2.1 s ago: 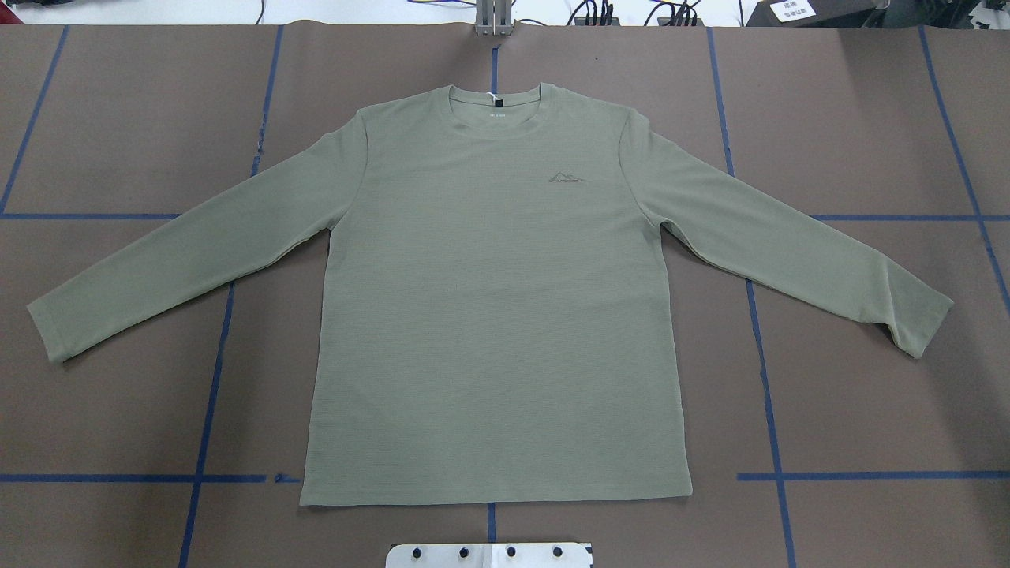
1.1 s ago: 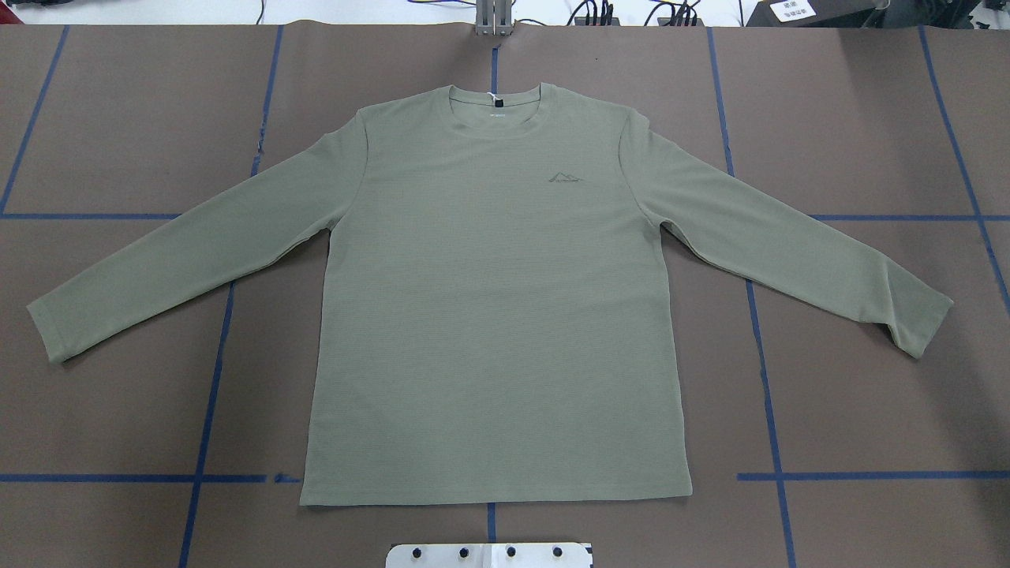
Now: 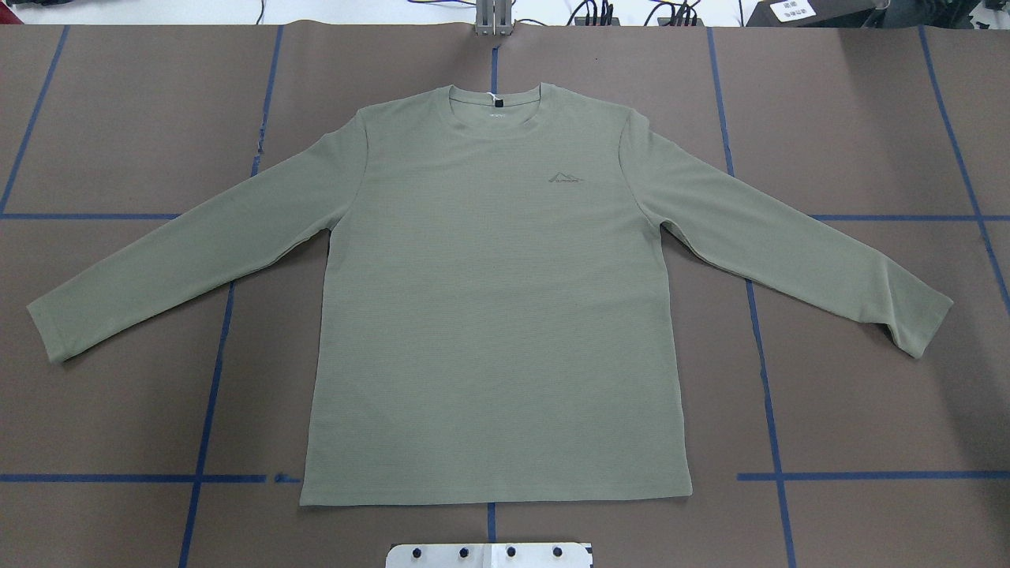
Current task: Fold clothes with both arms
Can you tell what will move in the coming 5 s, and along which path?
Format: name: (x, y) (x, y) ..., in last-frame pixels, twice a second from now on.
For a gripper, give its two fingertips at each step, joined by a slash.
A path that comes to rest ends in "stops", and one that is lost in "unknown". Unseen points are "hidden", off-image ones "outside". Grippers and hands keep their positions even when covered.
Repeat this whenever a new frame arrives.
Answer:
green long-sleeve shirt: (491, 293) (491, 293) (491, 293) (491, 293) (491, 293) (491, 293) (491, 293) (488, 293) (479, 292) (464, 293) (461, 295)
robot's right gripper: outside (996, 237)/outside (950, 267)/(989, 281) (924, 290)/(962, 300) (918, 298)/(952, 306) (920, 298)/(952, 305) (930, 296)/(931, 296) (915, 267)/(917, 267) (842, 175)/(843, 175) (659, 93)/(660, 94) (486, 56)/(488, 57)

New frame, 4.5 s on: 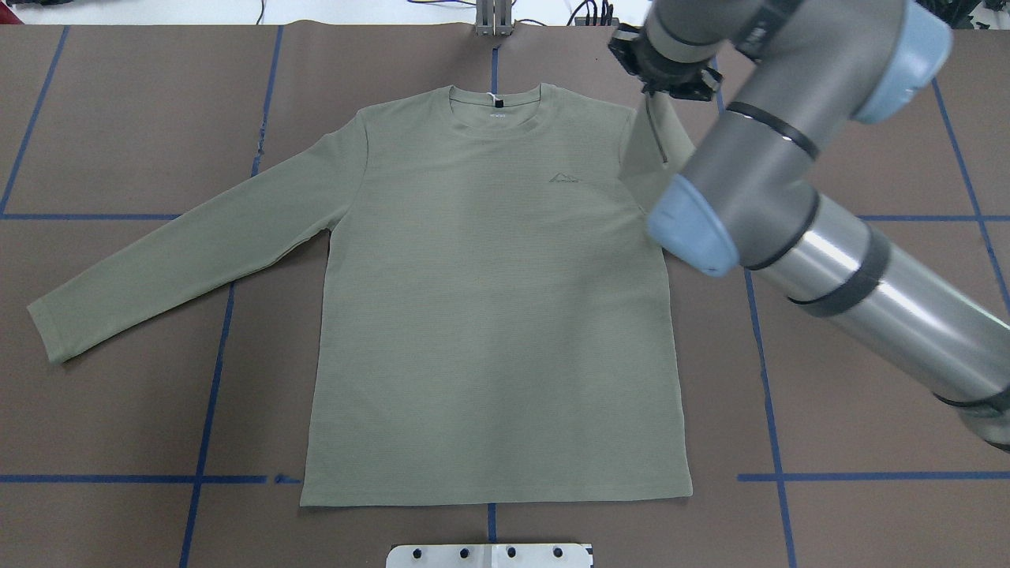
robot's left gripper: outside outside outside outside outside outside outside outside/(42, 192) (19, 235)/(68, 268) (37, 295)/(83, 332) (35, 323)/(77, 361)
robot's right gripper: (641, 88)/(643, 89) (478, 56)/(480, 57) (409, 87)/(411, 88) (374, 92)/(376, 93) (356, 104)/(374, 114) (347, 62)/(407, 95) (490, 3)/(558, 22) outside (987, 51)/outside outside outside

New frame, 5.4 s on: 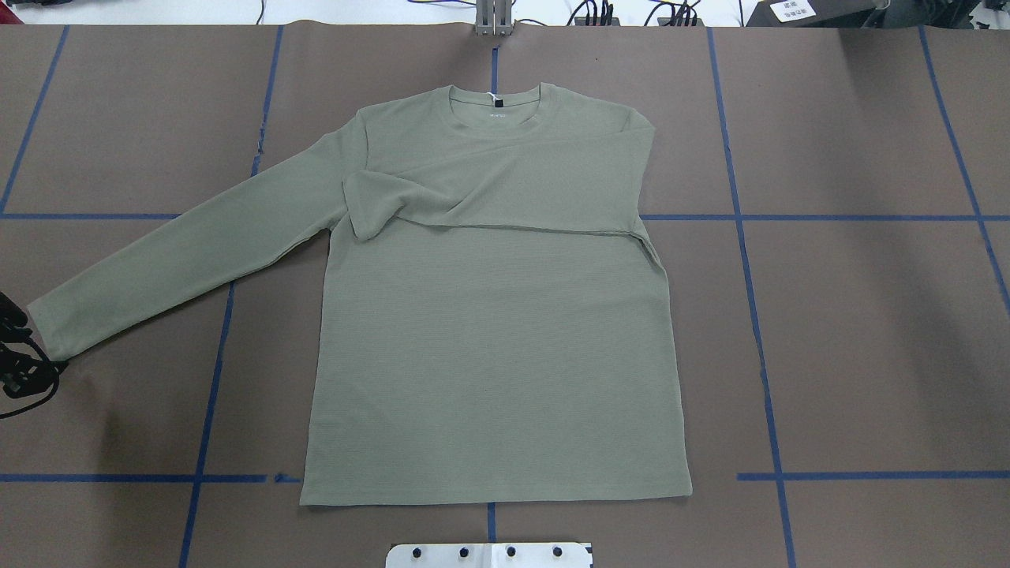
green long-sleeve shirt: (458, 298) (458, 298) (458, 298) (460, 298) (469, 297) (480, 297) (491, 300) stops
robot's left gripper: (27, 334)/(64, 368) (39, 338)/(66, 363) (48, 343)/(63, 356) (63, 325)/(64, 326) (108, 252)/(109, 252) (244, 157)/(245, 157) (409, 98)/(409, 98) (547, 138)/(547, 138) (609, 194)/(610, 194) (637, 223)/(642, 225) (558, 192)/(611, 207)

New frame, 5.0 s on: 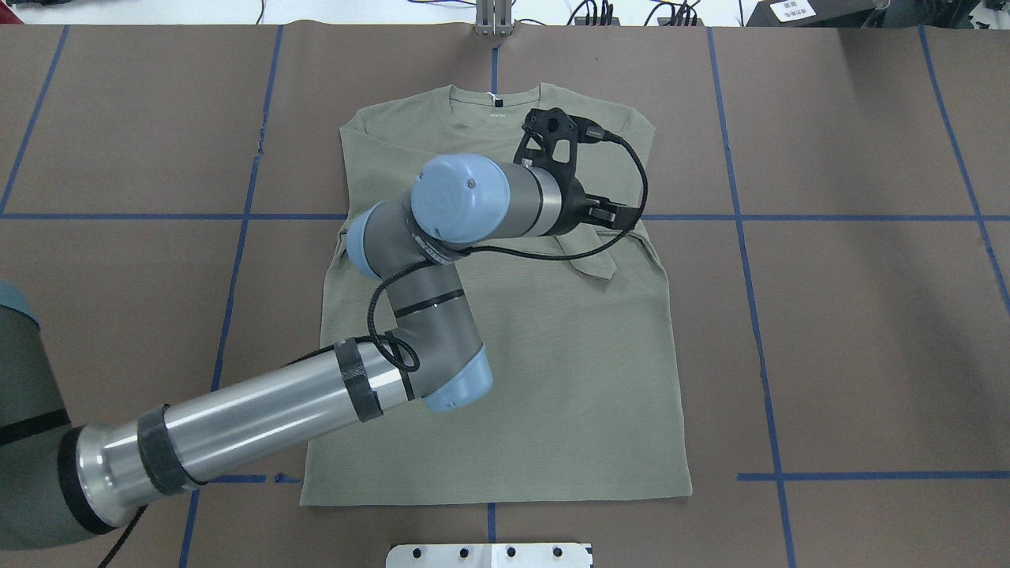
robot's left gripper: (572, 197)/(623, 212) (399, 148)/(454, 175) (222, 126)/(277, 160) (119, 135)/(168, 172) (109, 149)/(155, 186) stops
robot's right gripper: outside (857, 117)/(916, 110) (675, 150)/(737, 147) (568, 187)/(627, 180) (529, 208)/(577, 199) (535, 227)/(575, 214) (538, 237)/(571, 224) (547, 241)/(571, 230) (566, 232)/(567, 232) (610, 197)/(611, 197) (629, 185)/(654, 174)

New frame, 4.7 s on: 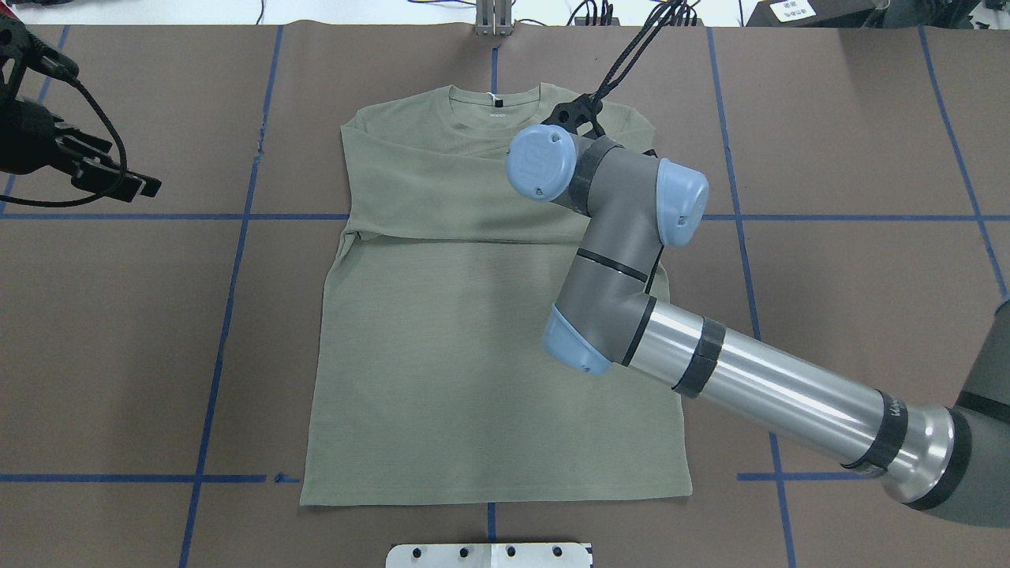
robot's left gripper: (110, 151)/(156, 188) (111, 149)/(157, 186) (117, 149)/(168, 174) (145, 192)/(194, 190) (226, 303)/(274, 289) (282, 395)/(321, 374) (300, 460)/(340, 442) (296, 491)/(338, 475) (296, 497)/(337, 482) (301, 503)/(339, 490) (317, 501)/(331, 496)
robot's right gripper: (632, 189)/(634, 188) (621, 177)/(657, 162) (604, 163)/(665, 164) (631, 202)/(682, 236) (678, 284)/(720, 322) (675, 335)/(716, 373) (669, 349)/(712, 387) (665, 352)/(709, 389) (662, 356)/(706, 392) stops

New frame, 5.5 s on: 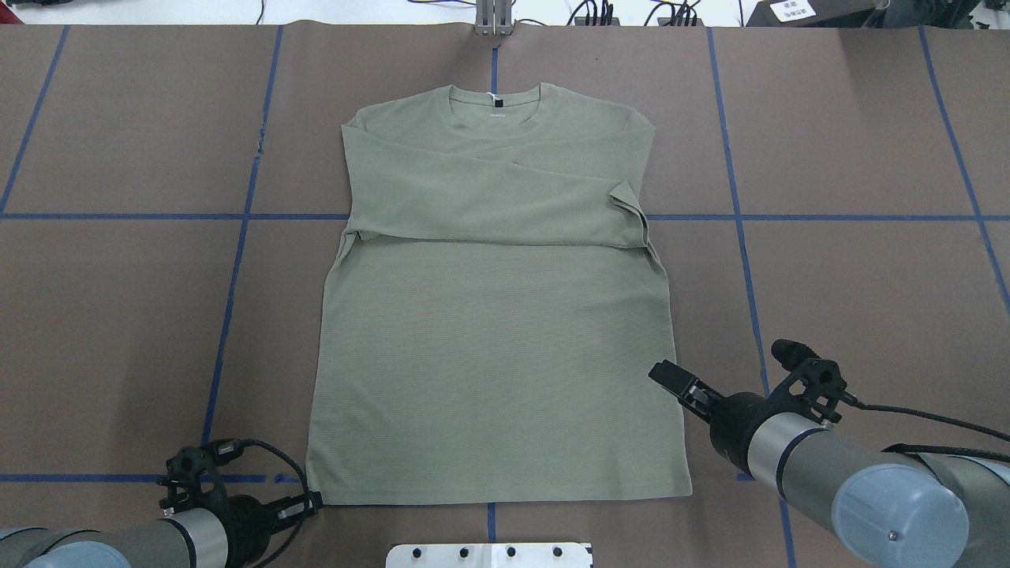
green long-sleeve shirt: (497, 303) (497, 303) (498, 303) (499, 303) (499, 303) (499, 303) (500, 302) (494, 326) (491, 318) (491, 276) (491, 238)
robot's left gripper: (320, 498)/(321, 498) (325, 492)/(325, 492) (335, 484)/(336, 483) (338, 482)/(339, 482) (338, 481)/(339, 481) (338, 481)/(339, 481) (335, 483)/(336, 483) (274, 499)/(275, 498) (282, 396)/(283, 396) (300, 241)/(301, 241) (309, 162)/(309, 161)
robot's right gripper: (654, 370)/(699, 406) (659, 395)/(699, 428) (657, 436)/(699, 467) (659, 466)/(704, 492) (661, 473)/(700, 495) (667, 479)/(678, 485) (678, 473)/(680, 474) (717, 477)/(720, 478) (687, 384)/(690, 386) (652, 262)/(654, 263) (644, 159)/(646, 160)

